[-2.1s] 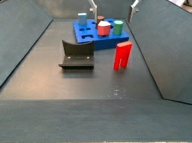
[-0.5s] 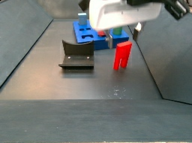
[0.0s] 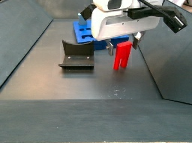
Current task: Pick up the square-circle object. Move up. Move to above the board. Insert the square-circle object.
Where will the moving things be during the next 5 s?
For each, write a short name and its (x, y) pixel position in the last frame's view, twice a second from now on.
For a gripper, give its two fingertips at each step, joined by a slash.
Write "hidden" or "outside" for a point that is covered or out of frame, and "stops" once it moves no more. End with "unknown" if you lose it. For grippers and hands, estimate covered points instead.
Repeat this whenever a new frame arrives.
red two-pronged square-circle piece: (122, 55) (123, 55) (121, 54) (120, 51) (121, 42) (123, 26) (126, 10) (127, 1) hidden hidden hidden
gripper: (112, 54)/(133, 48) (118, 53)/(128, 50) (118, 52)/(127, 49) (115, 50)/(125, 48) (116, 39)/(126, 37) (118, 23)/(129, 21) outside outside outside outside outside

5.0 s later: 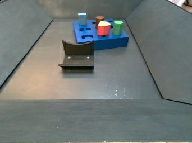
red two-pronged square-circle piece: hidden hidden (113, 0) (114, 3) (112, 6) (110, 9) (108, 10) (107, 11) (107, 13) (108, 14) (109, 15)
gripper: outside outside outside outside (108, 3)/(115, 2) (107, 7)/(113, 7) (104, 8)/(111, 7) (104, 8)/(111, 7) (104, 10)/(111, 9) (105, 11)/(112, 10) (105, 12)/(112, 12)

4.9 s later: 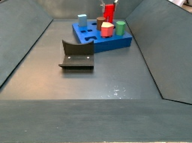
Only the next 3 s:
red two-pronged square-circle piece: (109, 15) (109, 17) (107, 19) (107, 19) (107, 20) stops
gripper: (105, 12)/(112, 11) (105, 14)/(112, 13) (103, 16)/(110, 15) (103, 17)/(109, 16) (104, 17)/(110, 16) (105, 18)/(111, 17) (105, 18)/(111, 17)

